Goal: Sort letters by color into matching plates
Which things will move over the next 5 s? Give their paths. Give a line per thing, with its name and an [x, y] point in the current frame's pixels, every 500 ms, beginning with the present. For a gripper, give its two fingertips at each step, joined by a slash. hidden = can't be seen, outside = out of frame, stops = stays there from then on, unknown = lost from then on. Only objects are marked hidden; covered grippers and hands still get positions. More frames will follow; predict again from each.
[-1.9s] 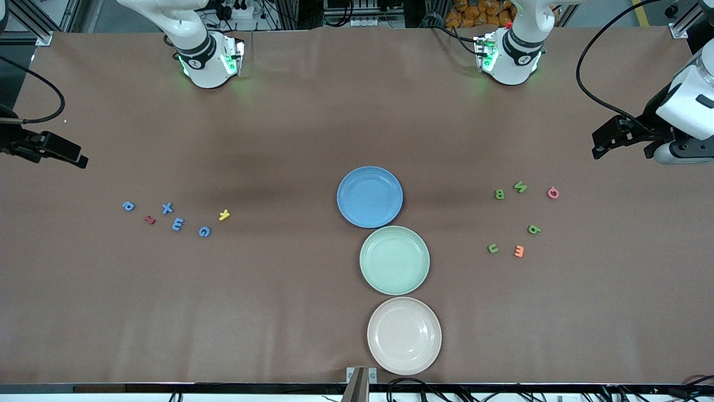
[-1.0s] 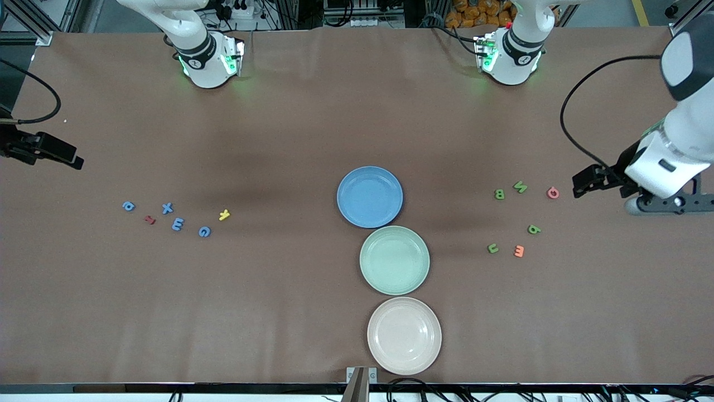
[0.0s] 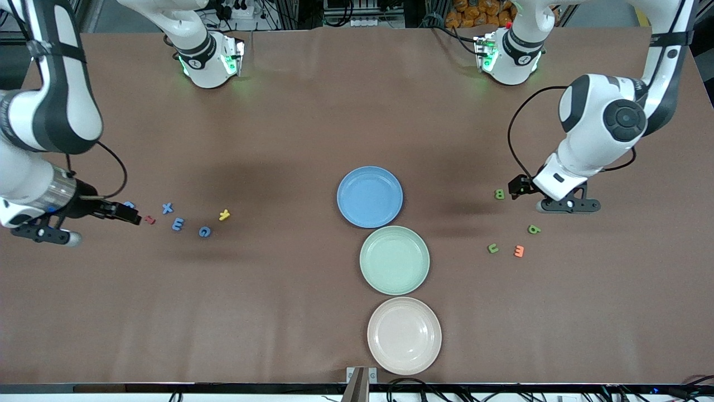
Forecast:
green letter B: [499, 194] [499, 194] [499, 194] [499, 194] [499, 194] [496, 197] [477, 215] [458, 234] [443, 248] [437, 250] [431, 253]
robot's left gripper: [515, 198]/[549, 198] [500, 190]/[530, 191] [492, 193]/[519, 194] [488, 195]/[512, 195] [488, 194]/[506, 194] [493, 196]/[502, 196] [484, 208]/[492, 209] [473, 234]/[483, 235] [427, 250]/[436, 252] [405, 246]/[414, 247] [412, 248]/[436, 251]
robot's right gripper: [104, 214]/[136, 220] [144, 231]/[170, 240] [174, 238]/[198, 249] [181, 233]/[205, 243] [186, 229]/[211, 238] [188, 225]/[212, 233] [193, 228]/[207, 233] [195, 229]/[204, 233] [190, 230]/[199, 233] [218, 225]/[229, 227] [276, 212]/[287, 212]

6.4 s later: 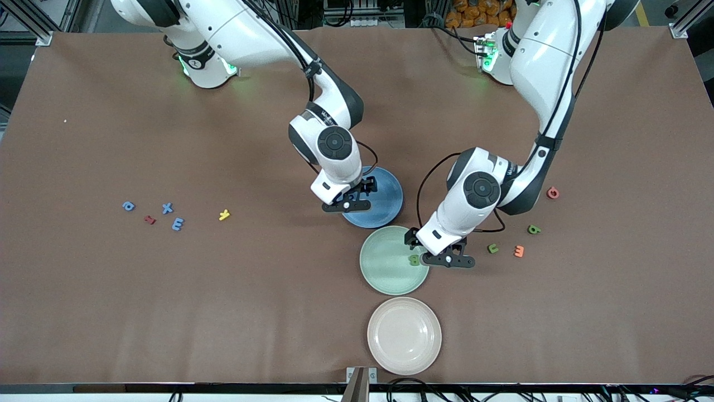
robot's left gripper: [412, 247]/[442, 250] [453, 245]/[484, 247] [463, 242]/[494, 244] [472, 244]/[502, 244] [481, 247]/[510, 244] [478, 249]/[503, 242] [483, 249]/[503, 242] [488, 248]/[499, 245] [485, 249]/[493, 247] [448, 249]/[456, 247] [418, 251]/[426, 250]
robot's right gripper: [338, 194]/[366, 193] [326, 202]/[356, 199] [261, 223]/[293, 222] [184, 248]/[215, 253] [158, 245]/[186, 254] [151, 238]/[176, 250] [161, 231]/[185, 242] [163, 227]/[187, 237] [164, 224]/[188, 233] [171, 221]/[190, 228] [171, 222]/[185, 227]

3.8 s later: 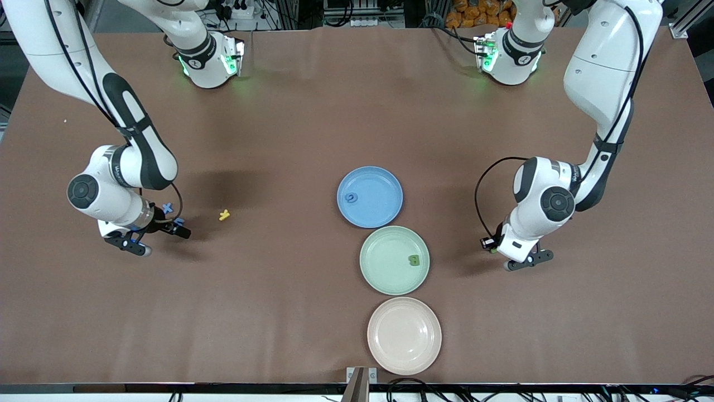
blue letter E: [177, 224] [177, 224] [177, 224] [177, 224] [183, 227] [197, 231] [210, 236] [218, 239] hidden hidden hidden
green letter U: [493, 248] hidden [442, 247] hidden [401, 256] stops
robot's left gripper: [488, 248]/[496, 246] [462, 250]/[470, 248] [428, 250]/[436, 249] [409, 255]/[417, 254] [402, 258]/[426, 255] [431, 251]/[464, 243] [481, 238]/[514, 229] [515, 237]/[550, 235] [522, 229]/[553, 234] [528, 224]/[558, 232] [529, 225]/[554, 233]
robot's right gripper: [163, 225]/[187, 235] [169, 221]/[190, 229] [171, 222]/[186, 227] [171, 221]/[183, 225] [173, 222]/[181, 225] [173, 225]/[180, 227] [184, 236]/[193, 236] [234, 235]/[243, 233] [282, 221]/[290, 217] [327, 210]/[334, 205] [347, 199]/[358, 192]

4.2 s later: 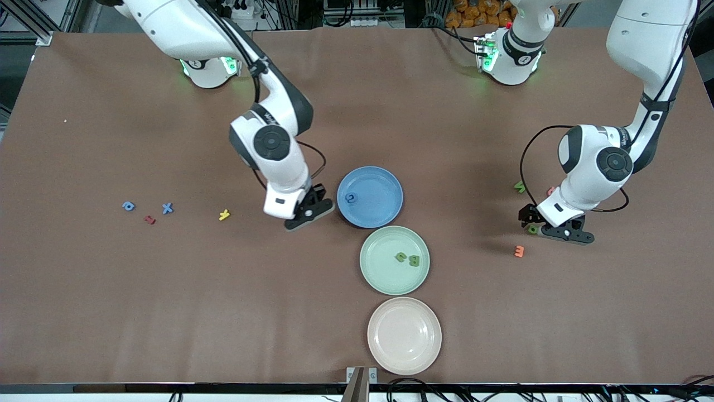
green letter P: [533, 229] [533, 229] [533, 229] [533, 229] hidden hidden [531, 239] [511, 247] [463, 246] [412, 245] [392, 250]
robot's left gripper: [525, 225]/[555, 231] [530, 225]/[557, 233] [528, 226]/[553, 234] [524, 228]/[547, 236] [531, 233]/[543, 237] [533, 234]/[542, 237] [529, 237]/[538, 240] [504, 248]/[513, 252] [449, 251]/[457, 256] [399, 247]/[408, 251] [383, 244]/[404, 251]
robot's right gripper: [304, 215]/[312, 211] [341, 205]/[348, 199] [345, 201]/[363, 189] [318, 212]/[344, 195] [257, 233]/[288, 220] [194, 246]/[225, 231] [161, 240]/[191, 226] [150, 227]/[178, 215] [144, 219]/[171, 207] [146, 218]/[172, 206] [152, 217]/[179, 205]

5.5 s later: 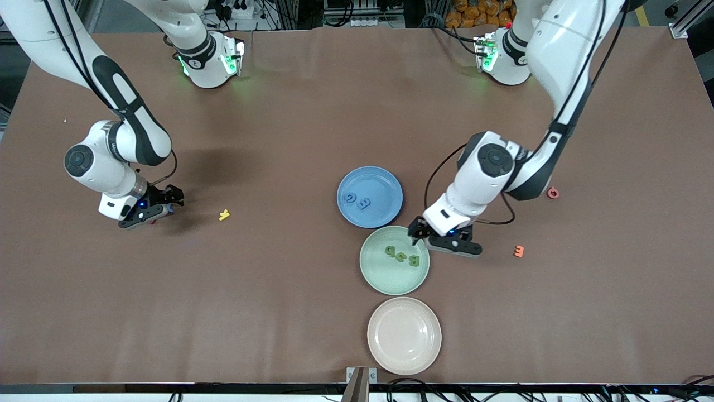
robot's left gripper: [414, 244]/[445, 250] [466, 214]/[500, 220] [490, 199]/[521, 204] [505, 193]/[534, 201] [510, 187]/[536, 202] [516, 185]/[539, 203] [517, 185]/[540, 203] [512, 182]/[534, 200] [509, 178]/[530, 196] [513, 183]/[525, 193] [520, 189]/[527, 195]
robot's right gripper: [155, 214]/[181, 204] [160, 213]/[178, 205] [161, 213]/[176, 206] [163, 212]/[173, 208] [163, 212]/[173, 209] [177, 216]/[187, 213] [217, 217]/[227, 216] [258, 212]/[269, 211] [306, 202]/[317, 201] [339, 197]/[349, 196] [352, 190]/[365, 190]

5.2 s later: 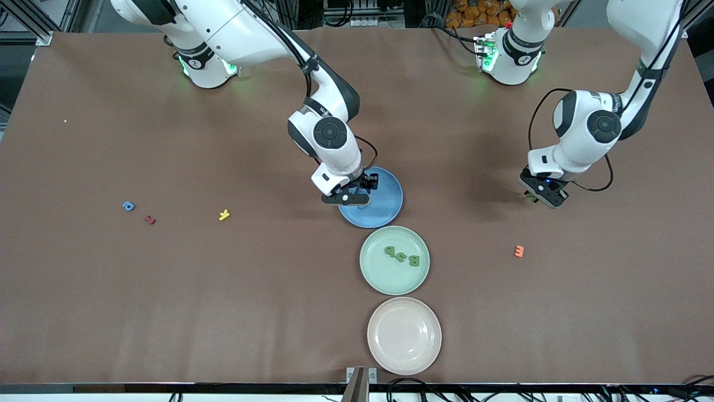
green letter N: [530, 197] [535, 213] [528, 221] hidden hidden hidden hidden hidden hidden hidden [394, 241]
robot's left gripper: [528, 194]/[536, 200] [529, 212]/[539, 219] [520, 220]/[532, 226] [486, 230]/[497, 234] [466, 238]/[477, 242] [441, 236]/[452, 240] [438, 245]/[449, 249] [426, 247]/[437, 251] [401, 248]/[412, 251] [388, 248]/[411, 252] [395, 243]/[428, 249]
robot's right gripper: [348, 190]/[368, 191] [312, 215]/[342, 212] [248, 244]/[277, 235] [183, 245]/[210, 229] [143, 236]/[168, 216] [122, 220]/[148, 201] [113, 209]/[137, 189] [113, 210]/[134, 189] [116, 214]/[136, 193] [117, 217]/[137, 195] [115, 215]/[132, 198]

